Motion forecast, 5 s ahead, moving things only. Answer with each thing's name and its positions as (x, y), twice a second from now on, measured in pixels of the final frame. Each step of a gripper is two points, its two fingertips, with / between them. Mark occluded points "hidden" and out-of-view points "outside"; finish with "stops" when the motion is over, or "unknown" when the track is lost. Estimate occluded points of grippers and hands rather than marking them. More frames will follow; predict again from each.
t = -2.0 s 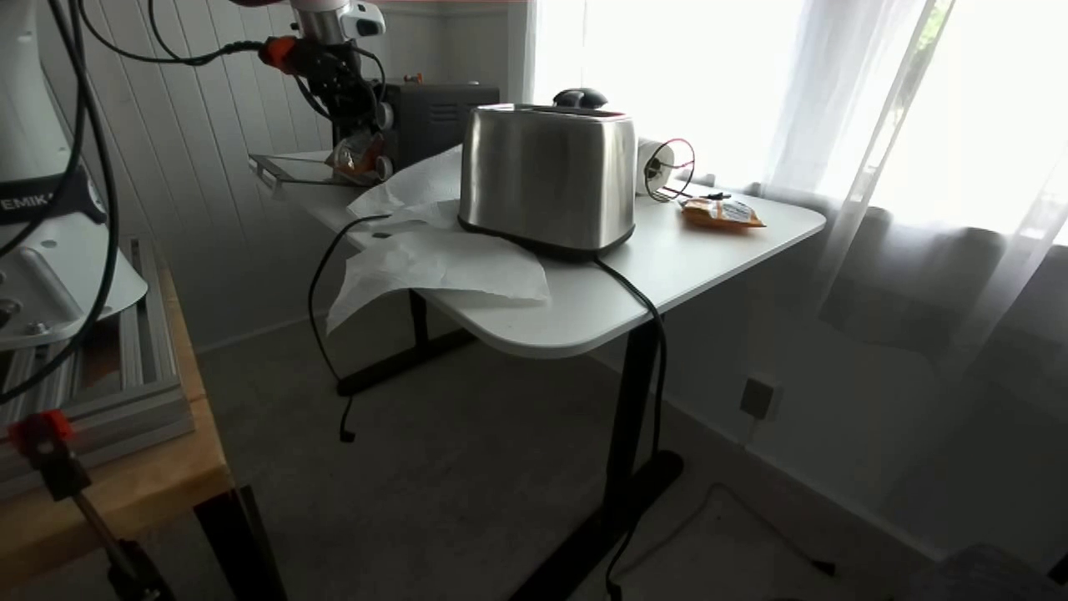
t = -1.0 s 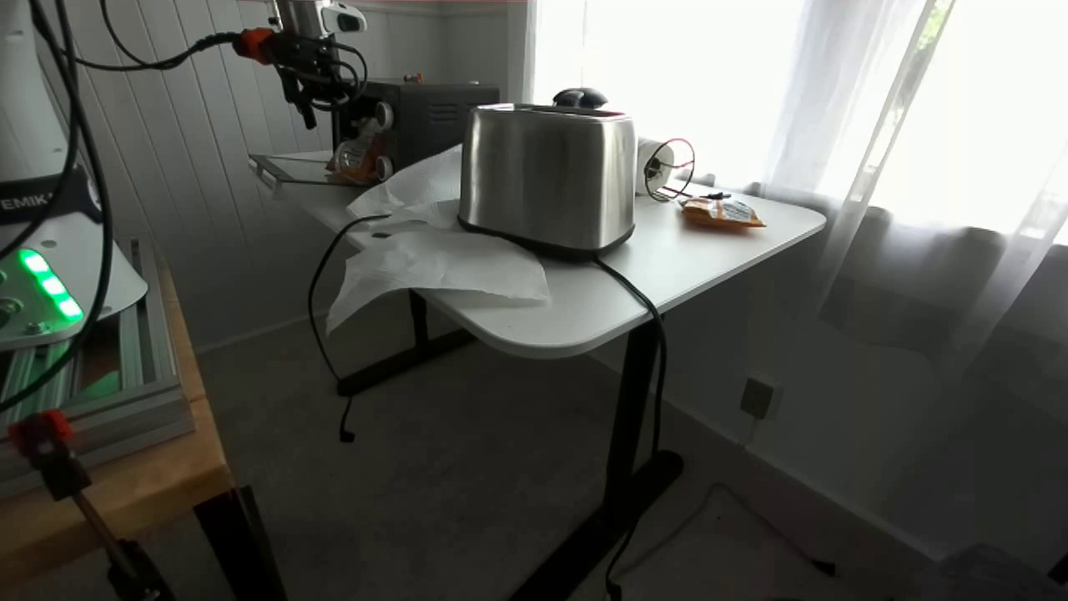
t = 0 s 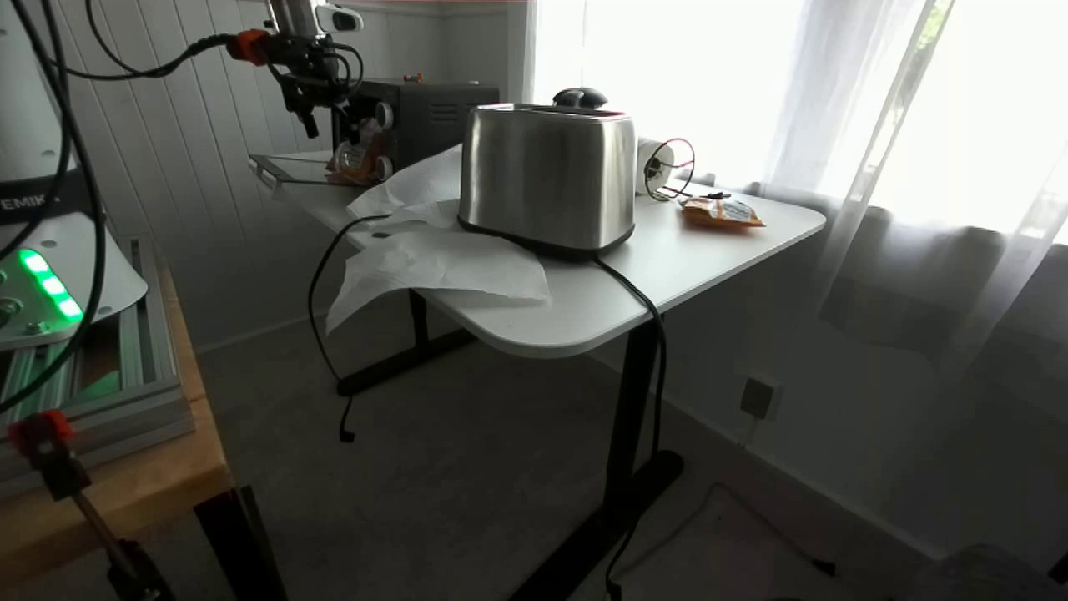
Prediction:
gripper: (355, 143)/(316, 137) (359, 151)/(320, 146) (353, 165)/(326, 160) (345, 167)/(339, 166) (354, 158)/(354, 158) (361, 147)/(361, 147) (366, 129)/(366, 129) (372, 130)/(368, 130) (375, 125)/(351, 125) (367, 121)/(343, 121) (351, 139)/(341, 138)

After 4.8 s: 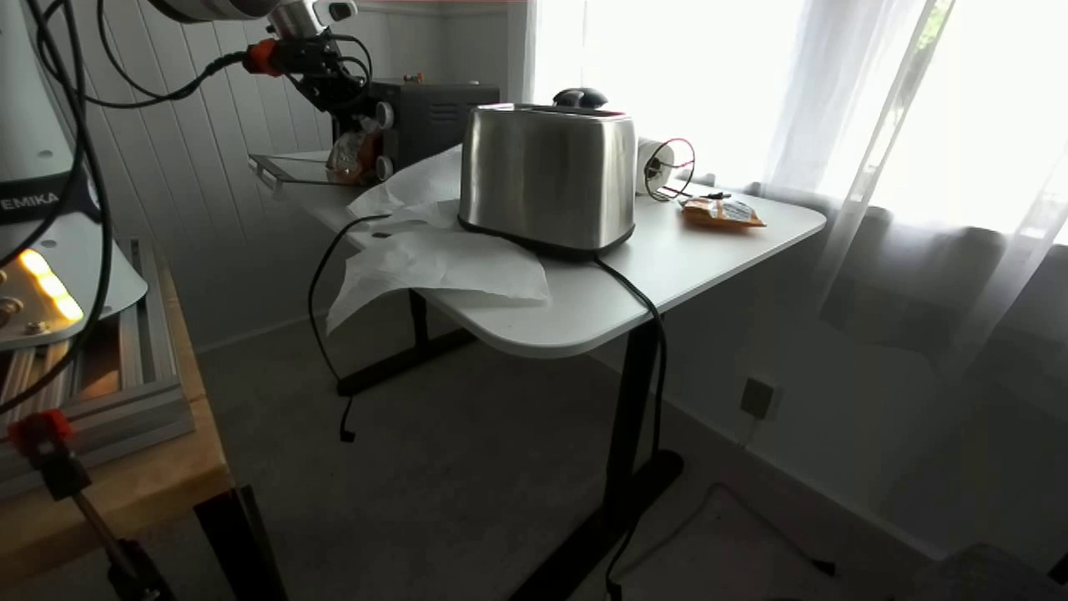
orange snack bag: (354, 154) (352, 158) (352, 160) (351, 159) (350, 150) (352, 138) (357, 133) stops
gripper: (357, 129)/(346, 129) (352, 147)/(329, 145) (356, 149)/(319, 146) (350, 153)/(332, 151) (342, 147)/(342, 146) (348, 126)/(347, 126) (359, 120)/(358, 120) (362, 116)/(361, 116) (360, 112)/(360, 112) (363, 117)/(361, 118) (367, 121)/(344, 124)

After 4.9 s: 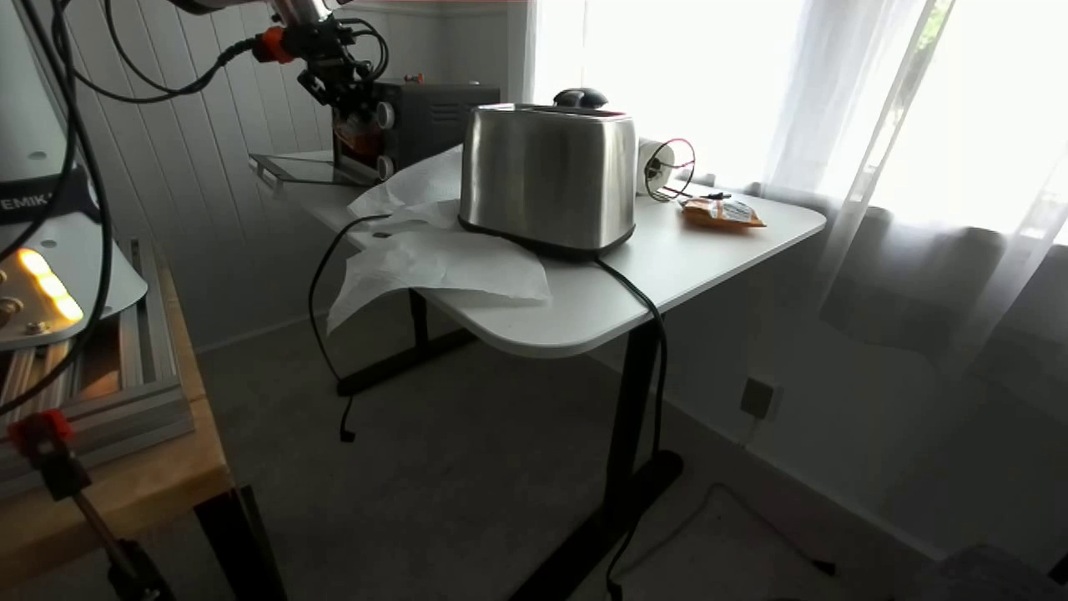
orange snack bag: (359, 134) (360, 134) (362, 134) (364, 134) (362, 135) (361, 135) (360, 135) (356, 143) (351, 151) stops
gripper: (366, 120)/(349, 122) (368, 122)/(347, 125) (365, 119)/(364, 119) (367, 114)/(360, 115) (368, 114)/(342, 118) (368, 113)/(331, 119) (362, 114)/(326, 118) (348, 108)/(316, 109) (327, 117)/(295, 115) (335, 138)/(300, 135) (349, 157)/(314, 151)

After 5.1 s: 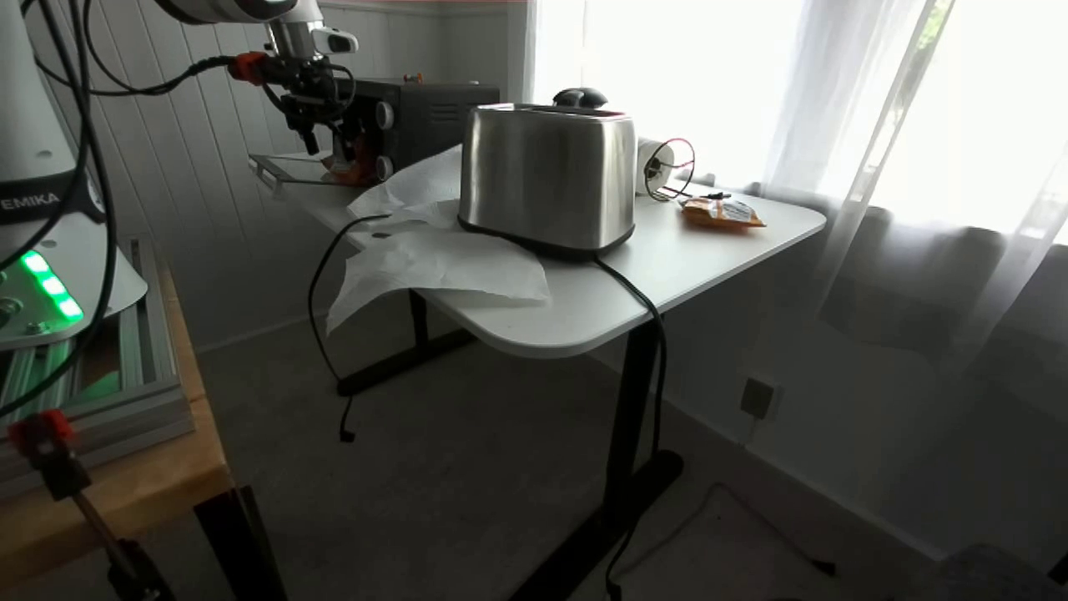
orange snack bag: (349, 159) (349, 162) (349, 152) (350, 141) (350, 130) (353, 119) (356, 117) (358, 120) (362, 122) stops
gripper: (350, 159)/(316, 154) (349, 173)/(330, 170) (345, 171)/(344, 171) (356, 161)/(356, 161) (357, 134)/(356, 134) (363, 117)/(363, 118) (367, 117)/(367, 117) (371, 128)/(371, 128) (374, 127)/(374, 127) (379, 128)/(378, 128) (384, 134)/(367, 135)

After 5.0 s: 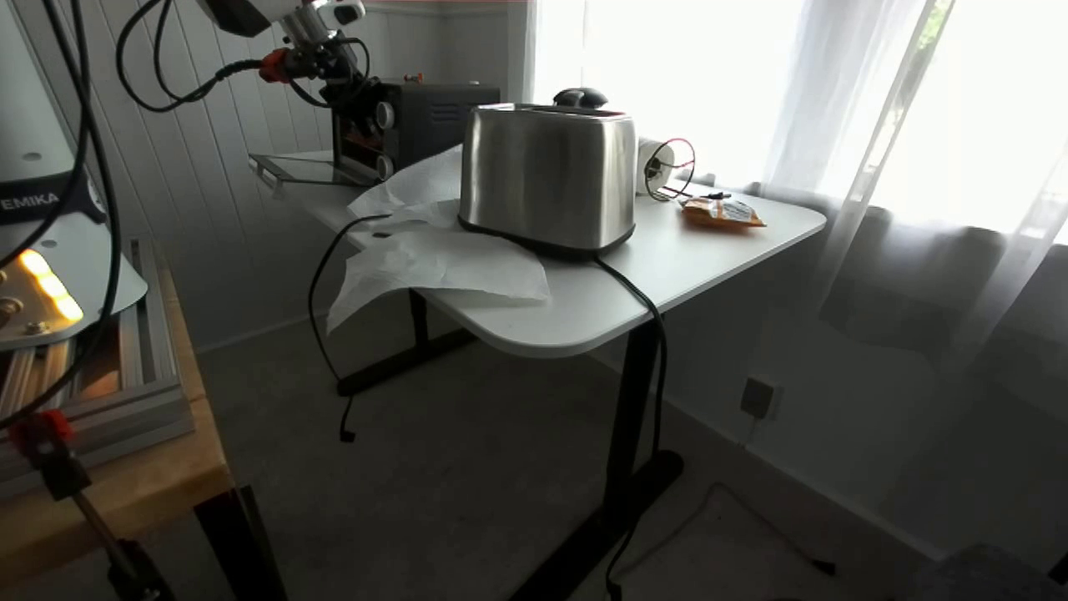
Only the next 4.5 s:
gripper: (384, 134)/(367, 135) (378, 136)/(344, 135) (365, 148)/(327, 147) (366, 133)/(328, 133) (337, 152)/(300, 149) (325, 148)/(290, 145) (307, 103)/(271, 106) (299, 43)/(261, 53) (292, 5)/(252, 17) outside

